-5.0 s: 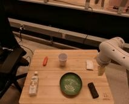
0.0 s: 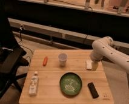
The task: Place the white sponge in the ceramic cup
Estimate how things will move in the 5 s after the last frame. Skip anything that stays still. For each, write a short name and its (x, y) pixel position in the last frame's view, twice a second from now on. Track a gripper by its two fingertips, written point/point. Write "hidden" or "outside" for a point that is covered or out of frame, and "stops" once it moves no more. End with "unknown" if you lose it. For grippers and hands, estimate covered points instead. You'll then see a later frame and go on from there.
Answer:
robot's right gripper: (93, 71)/(91, 58) (93, 71)/(90, 58) (92, 70)/(90, 58) (92, 70)/(89, 58) (92, 70)/(89, 58) (91, 71)/(89, 59) (91, 71)/(88, 59) (91, 71)/(88, 59) (90, 71)/(88, 59) stops

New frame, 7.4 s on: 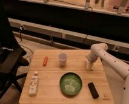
white sponge: (90, 65) (90, 65) (90, 65) (90, 65) (89, 64) (89, 62) (89, 60) (89, 59) (87, 57) (86, 56) (85, 55)
robot's right gripper: (88, 70)/(86, 59) (89, 70)/(87, 59) (90, 70)/(88, 60) (90, 70)/(89, 62) (89, 66)/(89, 64) (89, 64)/(89, 63) (89, 63)/(89, 63) (88, 62)/(88, 61) (87, 61)/(87, 60) (86, 60)/(86, 59) (85, 59)/(85, 58)

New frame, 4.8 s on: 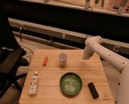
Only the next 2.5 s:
white sponge: (86, 55) (85, 54) (84, 53) (82, 52) (81, 52) (80, 51)
robot's right gripper: (85, 59)/(85, 58) (84, 58)/(84, 57) (83, 57)/(83, 56) (82, 56)/(82, 55) (81, 56)/(81, 55) (80, 55)/(80, 55)

